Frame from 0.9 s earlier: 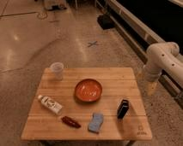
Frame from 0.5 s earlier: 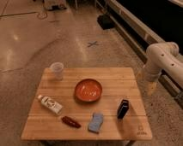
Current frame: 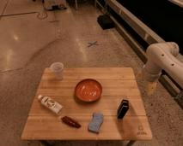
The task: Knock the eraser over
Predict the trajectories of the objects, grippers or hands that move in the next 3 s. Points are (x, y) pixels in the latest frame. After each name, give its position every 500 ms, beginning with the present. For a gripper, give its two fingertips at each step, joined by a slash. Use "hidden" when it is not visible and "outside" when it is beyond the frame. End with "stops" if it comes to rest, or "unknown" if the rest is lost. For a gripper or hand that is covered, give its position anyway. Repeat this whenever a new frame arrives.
robot's right gripper: (146, 95)/(135, 79) (145, 98)/(134, 83) (142, 103)/(131, 87) (138, 109)/(127, 93) (132, 114)/(121, 98) (127, 114)/(115, 98) (122, 114)/(110, 98)

